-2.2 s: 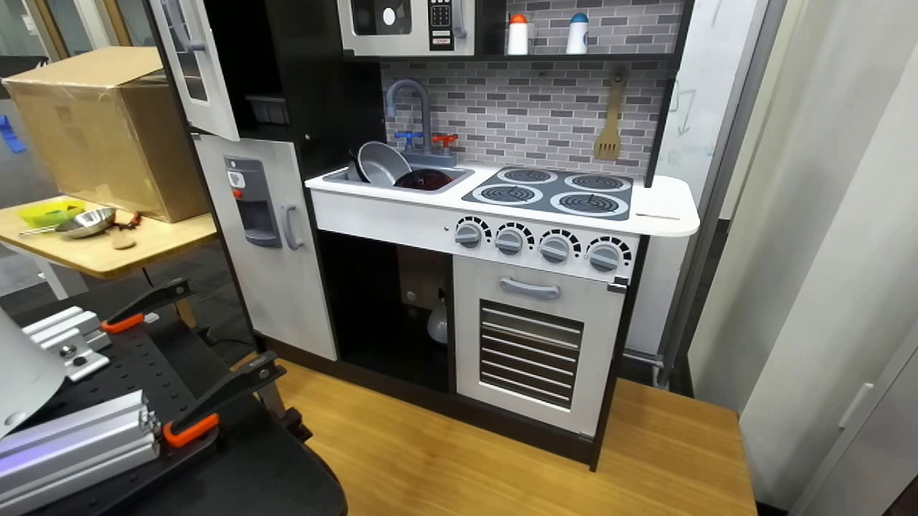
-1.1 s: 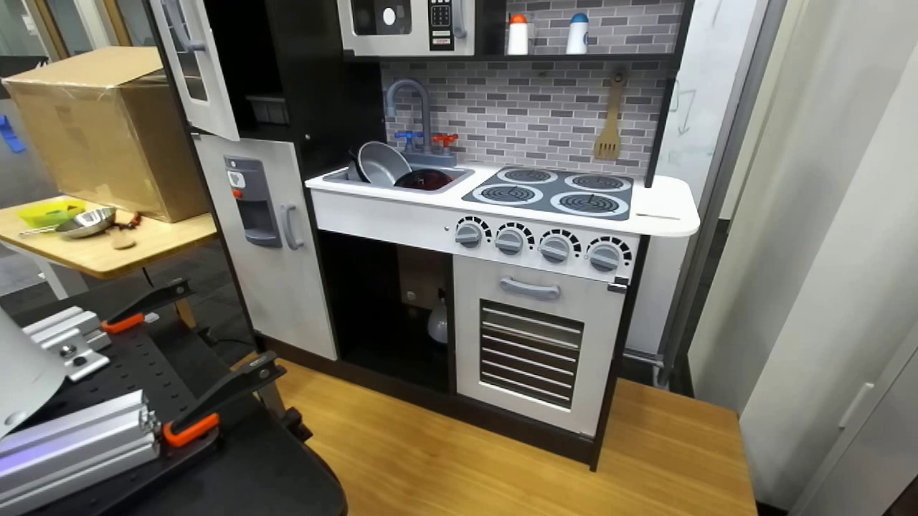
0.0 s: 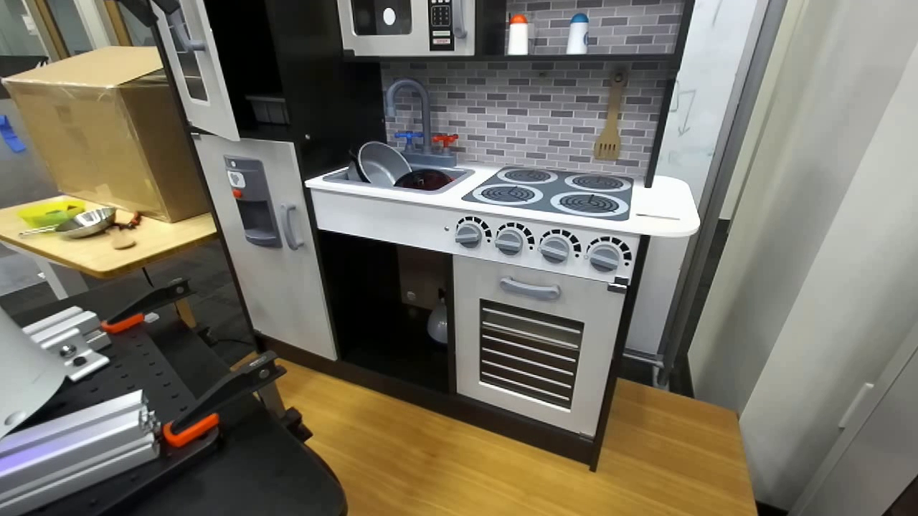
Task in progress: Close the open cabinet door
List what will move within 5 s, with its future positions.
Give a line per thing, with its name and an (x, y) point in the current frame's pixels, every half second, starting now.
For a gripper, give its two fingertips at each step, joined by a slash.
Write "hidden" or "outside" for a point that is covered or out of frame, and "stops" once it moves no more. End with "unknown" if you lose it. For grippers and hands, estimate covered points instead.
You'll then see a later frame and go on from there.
grey cabinet door with chalkboard panel: (197, 60) (197, 60) (197, 60) (197, 60) (197, 60) (199, 60) (209, 61) (219, 62) stops
black robot gripper: (151, 24)/(175, 11) (156, 25)/(181, 17) (162, 25)/(189, 19) (170, 31)/(195, 27) (179, 36)/(199, 34) (190, 37)/(203, 36) (211, 37)/(224, 37) (237, 38)/(249, 37) (251, 39)/(263, 37) (235, 34)/(250, 29) (197, 24)/(217, 15)

